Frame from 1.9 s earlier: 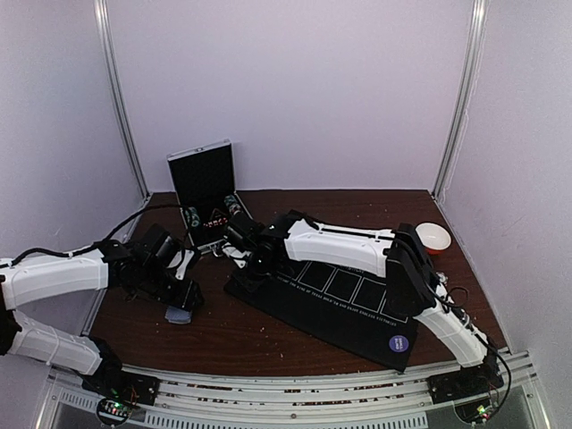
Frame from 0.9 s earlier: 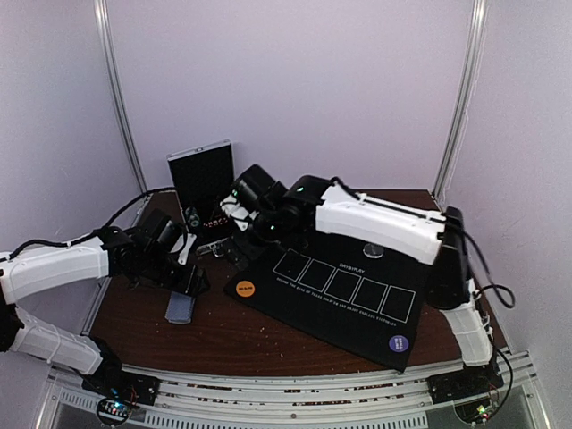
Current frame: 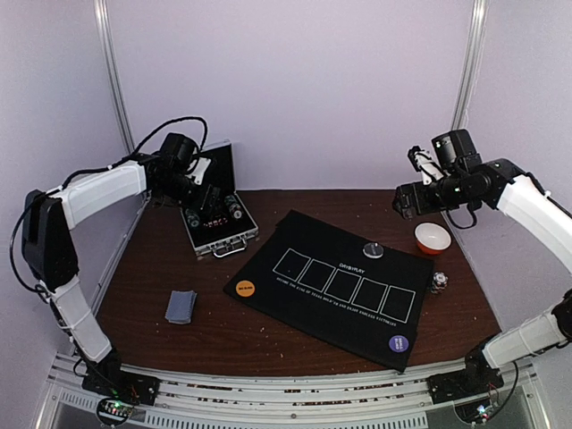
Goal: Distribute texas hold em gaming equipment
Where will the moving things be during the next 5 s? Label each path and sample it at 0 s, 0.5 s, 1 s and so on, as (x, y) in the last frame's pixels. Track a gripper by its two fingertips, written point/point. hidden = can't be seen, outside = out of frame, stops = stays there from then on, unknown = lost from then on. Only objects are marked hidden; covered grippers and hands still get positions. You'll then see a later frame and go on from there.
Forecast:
stack of poker chips: (440, 279) (440, 279) (440, 279) (440, 279) (440, 279) (443, 279) (420, 281) (387, 291) (370, 333) (367, 337) (366, 336)
left gripper: (208, 213)/(221, 205) (214, 233)/(225, 223) (214, 237)/(226, 227) (211, 236)/(223, 226) (207, 235)/(220, 224) (203, 232)/(216, 221) (202, 232)/(216, 222) (202, 234)/(216, 223) (199, 239)/(214, 228) stops
right gripper: (395, 204)/(407, 217) (429, 239)/(437, 252) (428, 264)/(459, 269) (431, 270)/(455, 273) (433, 274)/(451, 276) (434, 275)/(451, 277) (411, 277)/(428, 280) (379, 288)/(395, 291) (362, 331)/(378, 334) (357, 334)/(374, 338) (354, 308)/(375, 313)

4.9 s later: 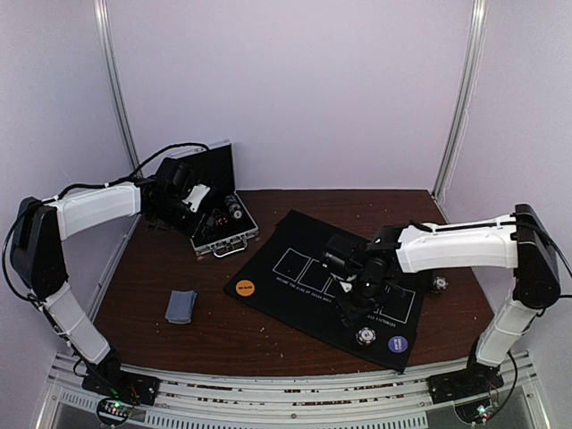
stack of poker chips: (439, 284) (439, 284) (439, 284) (439, 284) (439, 284) (442, 282) (445, 280) (429, 272) (372, 266) (281, 295) (271, 296)
right gripper: (342, 317)/(361, 323) (418, 265)/(451, 268) (432, 274)/(464, 280) (431, 285)/(456, 289) (430, 284)/(451, 286) (432, 281)/(451, 283) (435, 279)/(454, 281) (421, 269)/(438, 271) (363, 262)/(380, 265) (273, 292)/(289, 297) (263, 296)/(278, 301)

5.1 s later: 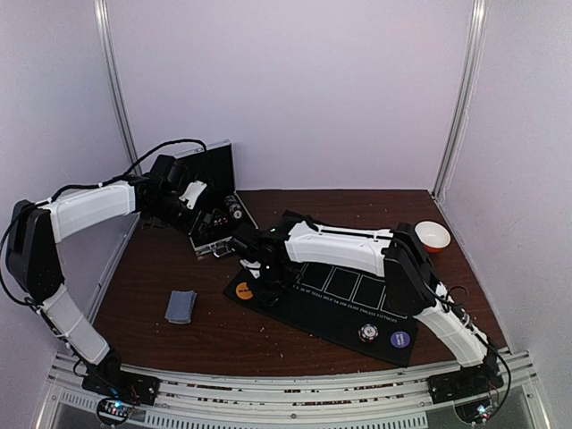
right gripper: (261, 297)/(276, 301) (306, 291)/(323, 297) (350, 286)/(370, 293) (395, 280)/(418, 289) (440, 275)/(465, 284) (437, 280)/(459, 287) (434, 283)/(453, 288) stops

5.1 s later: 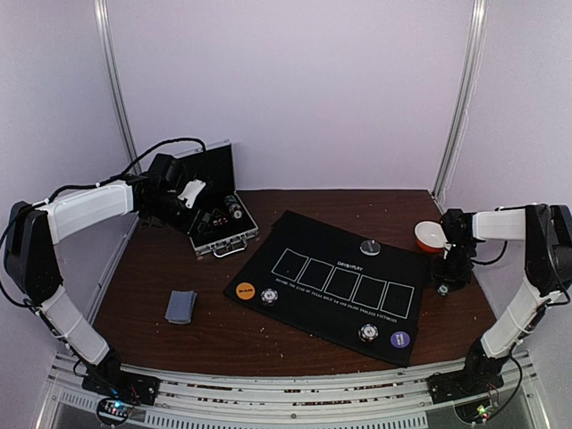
green poker chip: (442, 290) (443, 290) (442, 290) (436, 307) (429, 324) (425, 334) stops
left gripper: (196, 236)/(210, 225) (196, 236)/(210, 225) (196, 236)/(210, 225) (194, 235)/(209, 224) (193, 234)/(207, 223) (192, 233)/(206, 223) (192, 233)/(206, 223) (192, 233)/(206, 223) (186, 268)/(200, 260) (178, 310)/(193, 306) (170, 316)/(194, 316)
right gripper: (434, 286)/(450, 290) (436, 284)/(452, 288) (434, 285)/(450, 289) (428, 300)/(446, 303) (422, 316)/(442, 318) (416, 329)/(438, 331) (412, 297)/(436, 300) (365, 225)/(385, 233) (331, 211)/(346, 224) (310, 221)/(322, 237) (311, 225)/(324, 241)

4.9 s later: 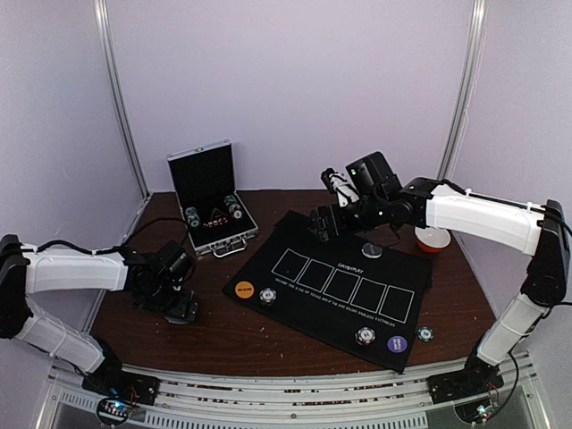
deck of blue-backed cards: (181, 307) (185, 307) (189, 306) (200, 292) (220, 273) (242, 254) (243, 257) (243, 260) (242, 263) stops
blue-backed playing card: (181, 305) (185, 306) (189, 304) (200, 291) (220, 271) (242, 252) (243, 255) (243, 258) (242, 262) stops
left gripper: (169, 315)/(194, 316) (174, 316)/(197, 316) (179, 313)/(200, 310) (192, 299)/(211, 291) (212, 283)/(229, 267) (232, 267)/(249, 244) (233, 269)/(250, 248) (234, 272)/(249, 251) (234, 278)/(247, 255) stops
right gripper: (311, 224)/(324, 240) (313, 226)/(325, 242) (314, 228)/(327, 244) (309, 219)/(323, 235) (290, 219)/(302, 232) (261, 231)/(270, 240) (241, 249)/(254, 262) (238, 253)/(252, 265) (240, 254)/(251, 264) stops

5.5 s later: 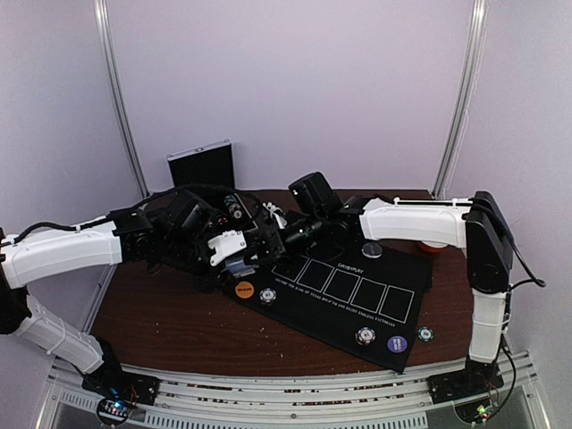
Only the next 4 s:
deck of blue-backed cards: (239, 265) (239, 265) (239, 265) (239, 265) (238, 264) (234, 258) (228, 251) (225, 250) (222, 251)
blue-backed playing card: (240, 263) (241, 262) (243, 261) (248, 260) (262, 243) (276, 218) (266, 234) (243, 256) (231, 262)
left gripper: (231, 281)/(244, 257) (231, 281)/(244, 257) (231, 281)/(244, 257) (231, 281)/(244, 257) (230, 279)/(244, 256) (226, 273)/(242, 250) (222, 265)/(237, 243) (219, 265)/(235, 243) (217, 265)/(232, 244)
right gripper: (245, 257)/(250, 265) (248, 258)/(251, 263) (251, 258)/(253, 262) (256, 256)/(258, 260) (271, 237)/(273, 241) (287, 213)/(288, 218) (275, 230)/(277, 235) (252, 253)/(253, 257) (239, 260)/(241, 264)

